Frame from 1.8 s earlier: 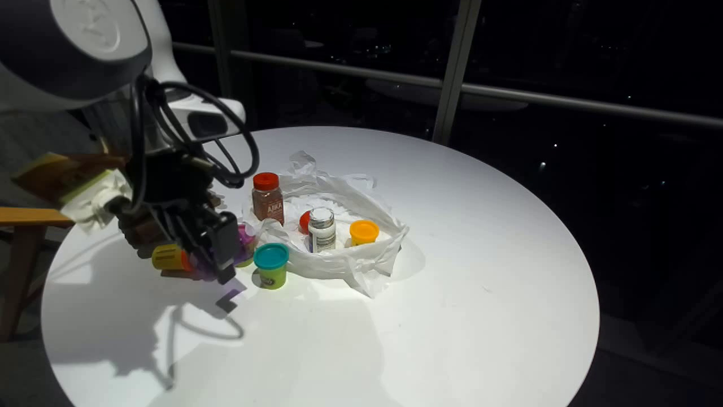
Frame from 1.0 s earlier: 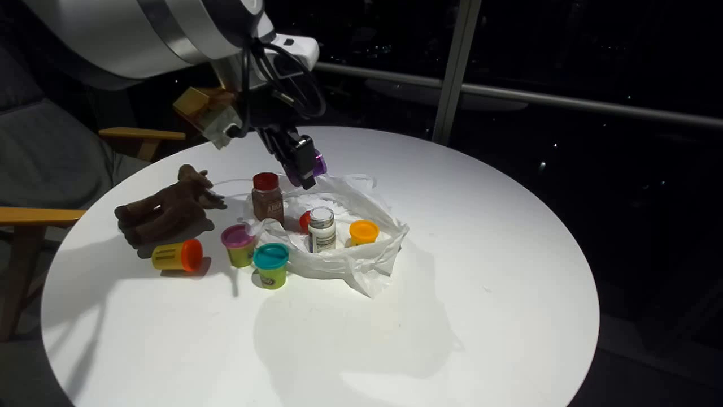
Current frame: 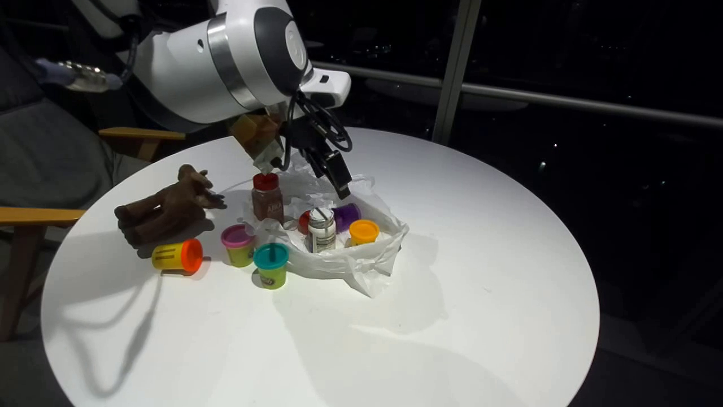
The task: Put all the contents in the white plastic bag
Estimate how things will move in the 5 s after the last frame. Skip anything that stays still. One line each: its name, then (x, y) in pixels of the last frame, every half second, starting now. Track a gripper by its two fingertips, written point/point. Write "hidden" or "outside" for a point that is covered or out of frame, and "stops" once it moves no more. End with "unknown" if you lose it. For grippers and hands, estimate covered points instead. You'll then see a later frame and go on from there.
green tub with teal lid: (271, 266) (271, 266) (271, 266) (271, 266) (271, 266) hidden hidden (275, 257) (289, 185) (313, 160) (310, 185)
gripper: (344, 195)/(322, 177) (276, 197)/(250, 178) (209, 237)/(181, 214) (235, 290)/(189, 269) (278, 293)/(229, 274) (295, 290)/(251, 270) (308, 279)/(281, 268) (290, 278)/(271, 270) (310, 176)/(295, 170) (332, 165)/(320, 158) (323, 194)/(312, 186)

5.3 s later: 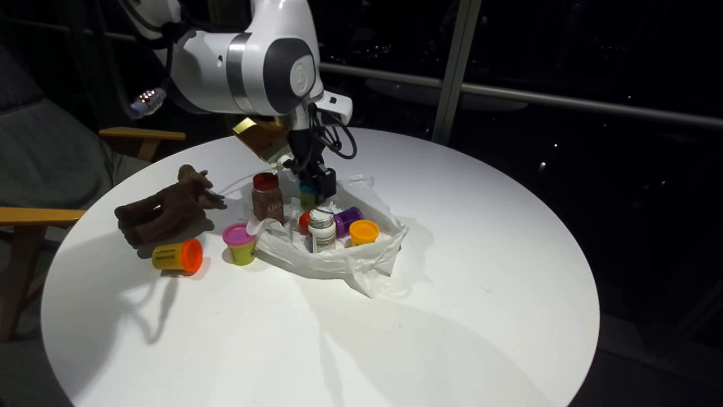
green tub with pink lid: (241, 243) (241, 243) (241, 243) (241, 243) (241, 243) (241, 243) (241, 243) (242, 243) (262, 236) stops
gripper: (321, 204)/(311, 196) (327, 175)/(302, 158) (279, 126)/(255, 113) (145, 185)/(131, 165) (139, 248)/(115, 216) (195, 239)/(167, 211) (240, 249)/(216, 220) (244, 268)/(230, 249) (247, 239)/(244, 235) (248, 242)/(236, 228) (250, 257)/(229, 231)

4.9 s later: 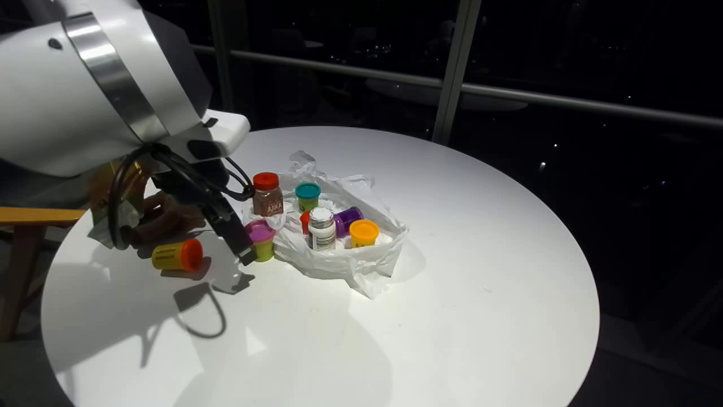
green tub with pink lid: (260, 241) (260, 241) (262, 245) (263, 244) (283, 213) (302, 182) (320, 161) (328, 196) (333, 197) stops
gripper: (249, 259)/(229, 233) (258, 250)/(237, 223) (261, 250)/(250, 235) (259, 250)/(249, 237) (258, 196)/(250, 186) (294, 128)/(285, 120) (319, 166)/(310, 155) (327, 204)/(318, 193) (334, 194)/(322, 178) (309, 155)/(292, 134) (191, 163)/(190, 138)

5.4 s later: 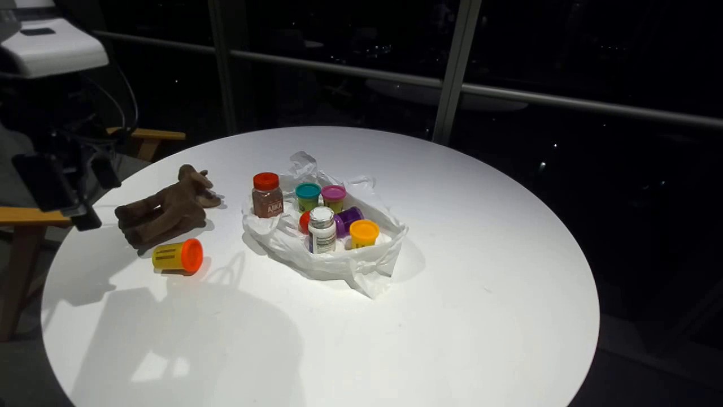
yellow tub with red-orange lid: (177, 257) (177, 257) (179, 257) (182, 255) (206, 233) (248, 194) (292, 168) (321, 179) (335, 189) (340, 200) (340, 205)
gripper: (95, 223)/(112, 186) (110, 265)/(128, 219) (146, 287)/(163, 241) (165, 272)/(174, 243) (182, 267)/(185, 250) (230, 202)/(228, 190) (290, 181)/(285, 172) (325, 193)/(319, 183) (337, 210)/(333, 199) (338, 204)/(329, 184) (338, 180)/(325, 155)

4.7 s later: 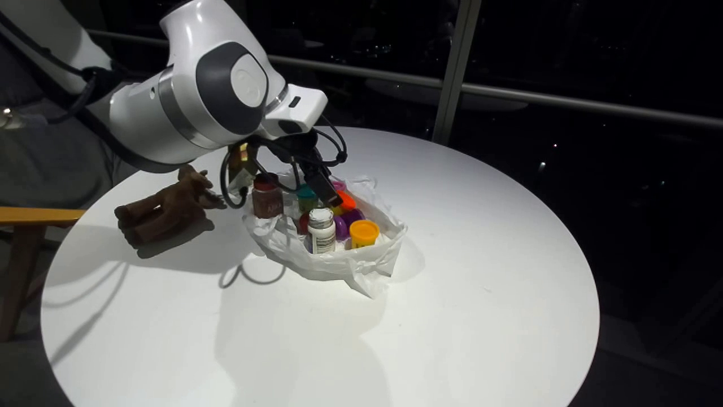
brown plush animal: (171, 208) (171, 208) (171, 208) (171, 208) (171, 208) (171, 208) (175, 207) (188, 202) (219, 194) (264, 183) (308, 173)
gripper: (337, 202)/(326, 177) (329, 163)/(316, 140) (230, 117)/(218, 104) (110, 146)/(90, 132) (117, 215)/(81, 212) (157, 203)/(122, 206) (165, 208)/(151, 209) (171, 204)/(166, 204) (206, 135)/(202, 136) (250, 66)/(247, 67) (303, 126)/(300, 126)

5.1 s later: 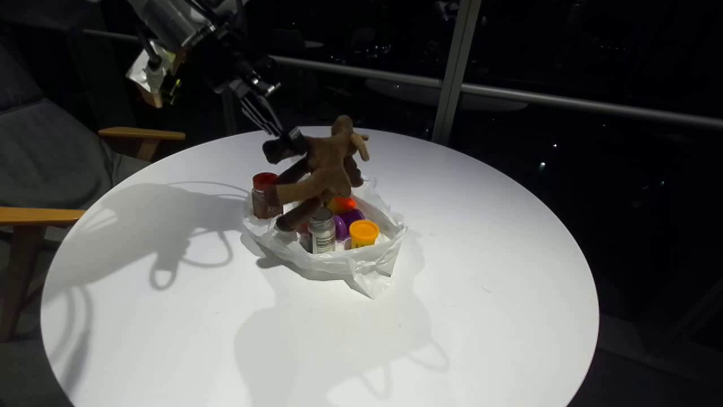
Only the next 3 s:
brown plush animal: (320, 171) (316, 203) (310, 199) (304, 197) (303, 195) stops
gripper: (305, 149)/(303, 149) (300, 187)/(298, 187) (293, 181)/(291, 181) (292, 183)/(284, 182) (299, 177)/(278, 174) (292, 131)/(273, 127) (243, 81)/(223, 83)

